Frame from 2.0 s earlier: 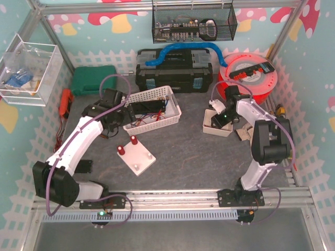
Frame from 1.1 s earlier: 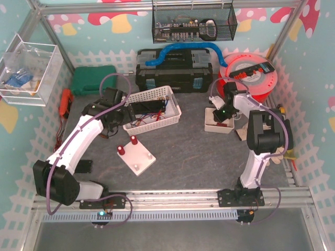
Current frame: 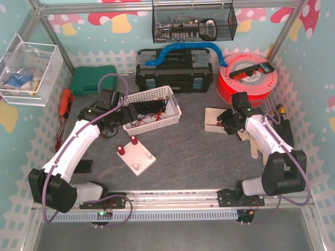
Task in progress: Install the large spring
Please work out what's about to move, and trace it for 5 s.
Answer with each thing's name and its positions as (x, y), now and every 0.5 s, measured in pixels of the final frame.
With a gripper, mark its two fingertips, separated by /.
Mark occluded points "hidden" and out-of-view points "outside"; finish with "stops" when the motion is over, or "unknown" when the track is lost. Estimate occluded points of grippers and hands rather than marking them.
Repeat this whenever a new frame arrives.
small white plastic bin: (219, 121) (219, 121) (215, 118) (214, 117) (215, 115) stops
large red spring: (221, 124) (221, 124) (217, 123) (219, 121) (220, 118) (219, 114) (221, 115) (221, 116) (221, 117) hidden (194, 100)
large red spring: (213, 125) (213, 125) (210, 125) (216, 126) (218, 123) (221, 121) stops
robot's right gripper: (219, 119)/(225, 128) (220, 123)/(223, 130) (221, 123)/(223, 125) (225, 118)/(226, 118) (226, 113)/(227, 113) (224, 109)/(230, 109) (217, 107)/(223, 109) (217, 112)/(224, 114) (215, 115)/(222, 117) (216, 111)/(222, 112) (196, 104)/(201, 103)

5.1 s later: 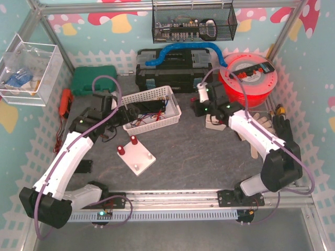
large red spring: (194, 100) (159, 117) (150, 118) (145, 118) (143, 120) (142, 125) (150, 144) hidden hidden hidden (150, 156)
robot's left gripper: (123, 118)/(139, 111) (135, 113)/(146, 109) (144, 117)/(150, 115) (145, 119)/(150, 117) (145, 119)/(148, 118) (139, 123)/(143, 123) (147, 141)/(152, 141) (145, 150)/(150, 150) (145, 149)/(151, 150) (147, 151)/(152, 151) (145, 151)/(154, 153)
robot's right gripper: (192, 105)/(196, 104) (159, 122)/(163, 117) (149, 123)/(152, 117) (146, 122)/(149, 116) (145, 124)/(148, 115) (163, 128)/(177, 112) (197, 103)/(217, 102) (201, 105)/(220, 105) (202, 104)/(221, 104) (202, 103)/(222, 104) (204, 104)/(224, 105)

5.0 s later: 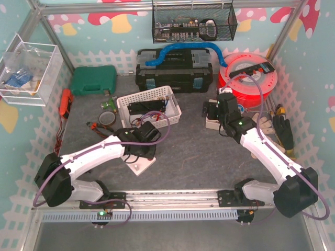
large red spring: hidden (221, 121) (221, 121) (222, 121) (221, 121) (222, 121) (221, 122) (219, 120) (220, 115) hidden (177, 112)
robot's left gripper: (145, 151)/(154, 153) (150, 137)/(162, 139) (137, 122)/(152, 122) (137, 115)/(152, 116) (136, 114)/(151, 114) (135, 113)/(150, 112) (133, 112)/(148, 112) (133, 112)/(148, 112) (135, 112)/(150, 112) (140, 110)/(152, 110) (149, 107)/(158, 106)
robot's right gripper: (204, 104)/(224, 105) (209, 106)/(225, 109) (212, 116)/(221, 119) (211, 116)/(220, 119) (211, 111)/(220, 114) (215, 113)/(224, 116) (215, 119)/(223, 122) (215, 120)/(221, 121) (218, 113)/(223, 114) (202, 97)/(207, 95) (173, 117)/(177, 112)

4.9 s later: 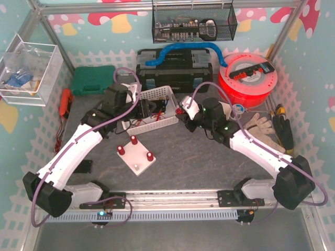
large red spring: (180, 111) (167, 113) (161, 114) (158, 115) (155, 121) (148, 136) (142, 153) hidden hidden hidden hidden
robot's left gripper: (146, 107)/(155, 106) (156, 111)/(164, 110) (160, 116)/(166, 115) (160, 117)/(165, 116) (157, 118)/(162, 117) (140, 128)/(146, 127) (137, 150)/(144, 149) (135, 159)/(141, 158) (131, 161)/(138, 159) (132, 162)/(138, 160) (133, 164)/(139, 162)
robot's right gripper: (177, 115)/(180, 110) (165, 117)/(167, 112) (159, 118)/(162, 112) (158, 119)/(161, 114) (157, 125)/(162, 111) (166, 125)/(180, 108) (183, 116)/(200, 105) (188, 113)/(206, 104) (191, 113)/(209, 104) (191, 113)/(211, 105) (193, 115)/(212, 107)

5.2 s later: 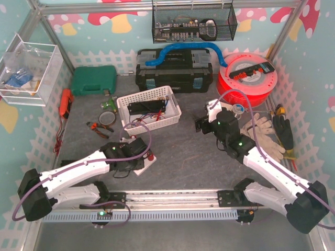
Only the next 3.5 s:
robot's left gripper: (133, 164)/(140, 162) (133, 163)/(144, 161) (117, 120)/(137, 114) (97, 115)/(117, 112) (100, 118)/(119, 117) (103, 112)/(122, 112) stops
robot's right gripper: (193, 115)/(213, 108) (196, 116)/(215, 109) (206, 106)/(227, 102) (224, 105)/(244, 104) (230, 110)/(250, 109) (226, 116)/(245, 115) stops

